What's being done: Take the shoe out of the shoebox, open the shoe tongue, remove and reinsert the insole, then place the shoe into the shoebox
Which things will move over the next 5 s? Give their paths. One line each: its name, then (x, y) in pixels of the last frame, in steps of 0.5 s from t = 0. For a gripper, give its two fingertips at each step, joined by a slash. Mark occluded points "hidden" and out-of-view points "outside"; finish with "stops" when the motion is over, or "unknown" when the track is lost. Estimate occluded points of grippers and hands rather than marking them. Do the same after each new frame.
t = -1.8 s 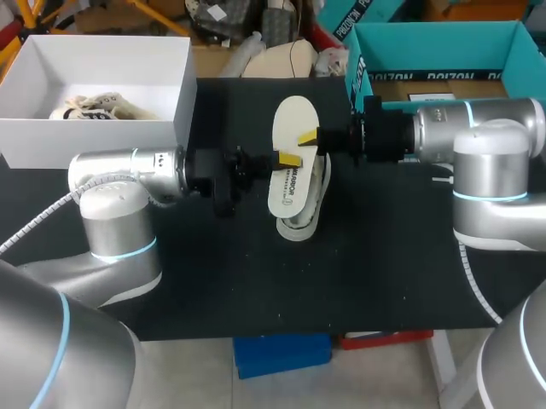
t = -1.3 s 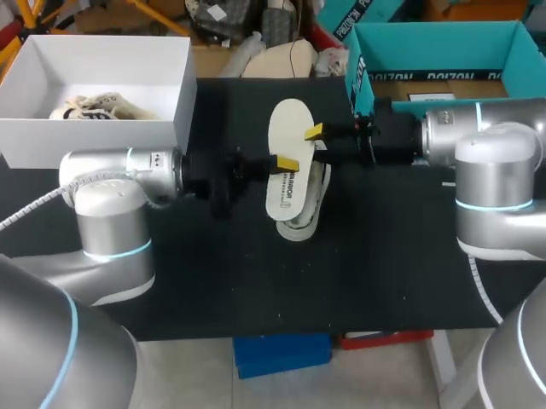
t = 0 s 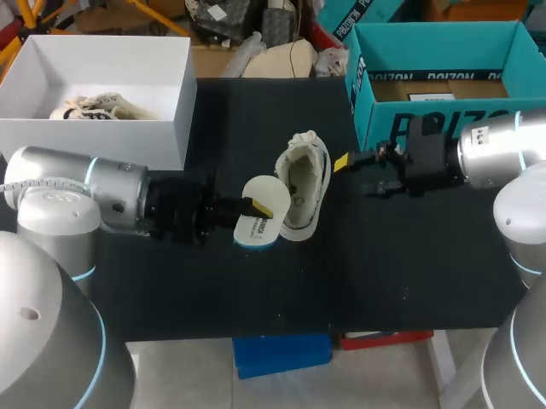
white insole with blue underside: (263, 211) (260, 231) (268, 226) (276, 222) (283, 213) (290, 202) (296, 194) (297, 194) (298, 192) (300, 187) (302, 182)
robot's left gripper: (272, 216)/(271, 219) (269, 237)/(267, 240) (271, 238)/(269, 241) (279, 231)/(277, 233) (290, 219)/(288, 221) (298, 211)/(295, 212) (306, 198)/(297, 205) (299, 201)/(286, 212) (282, 216)/(279, 218) (289, 207)/(287, 209) (298, 196)/(296, 198)
robot's right gripper: (335, 168)/(358, 189) (356, 174)/(381, 194) (367, 178)/(393, 198) stops

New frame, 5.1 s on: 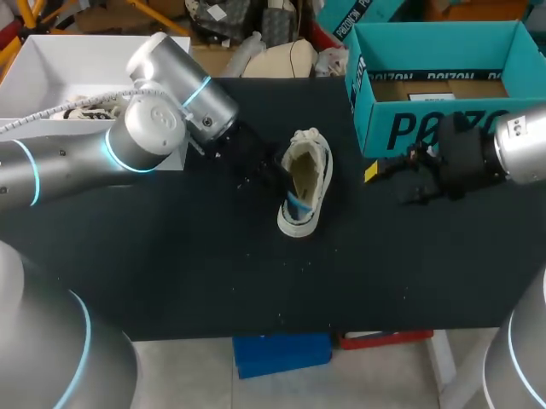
robot's left gripper: (298, 197)/(296, 199) (294, 203)/(291, 204) (311, 200)/(294, 207) (317, 162)/(290, 179) (288, 186)/(286, 186) (287, 204)/(287, 204) (287, 218)/(287, 218) (309, 196)/(309, 196) (301, 130)/(301, 130) (303, 129)/(303, 129) (304, 148)/(304, 148)

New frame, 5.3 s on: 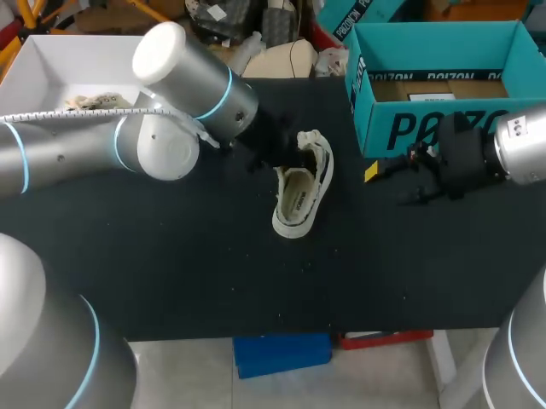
robot's left gripper: (303, 164)/(303, 164) (303, 165)/(303, 165) (295, 147)/(285, 156) (293, 128)/(262, 155) (293, 127)/(262, 155) (293, 127)/(261, 155) (279, 124)/(248, 145) (279, 124)/(245, 134) (285, 129)/(250, 134) (287, 159)/(265, 159) (290, 175)/(271, 174)

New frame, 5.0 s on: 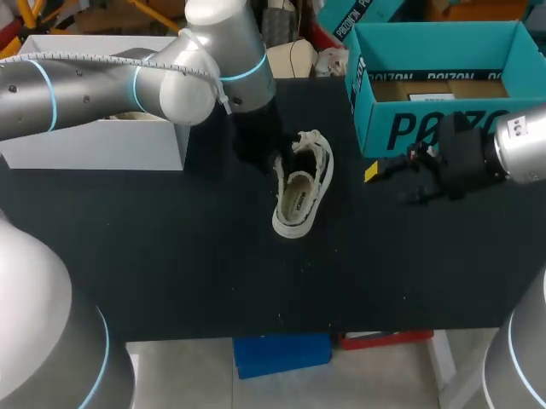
white insole with blue underside: (300, 187) (300, 187) (298, 171) (279, 112) (204, 54) (148, 40) (138, 39) (123, 46) hidden hidden hidden
white and black canvas sneaker: (304, 183) (304, 183) (302, 166) (279, 108) (200, 52) (142, 40) (129, 36) (113, 44) (115, 58) (122, 72) (125, 81)
robot's left gripper: (290, 175)/(271, 174) (291, 177)/(283, 176) (293, 161)/(291, 161) (265, 97)/(264, 98) (174, 49)/(173, 51) (121, 52)/(121, 54) (122, 56)/(122, 58) (97, 58)/(96, 59) (98, 71)/(97, 73) (116, 81)/(115, 82) (120, 96)/(120, 97)

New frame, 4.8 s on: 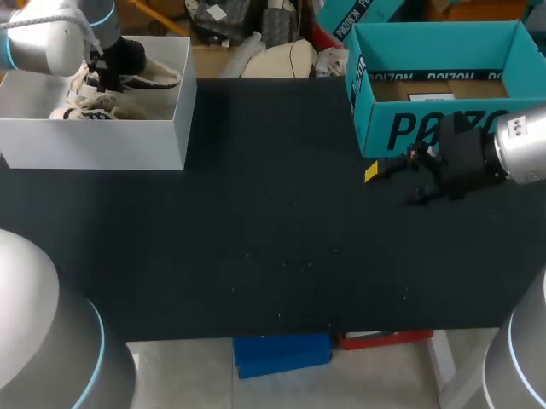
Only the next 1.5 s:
robot's left gripper: (119, 89)/(119, 91) (124, 91)/(122, 101) (121, 62)/(119, 82) (90, 54)/(102, 76)

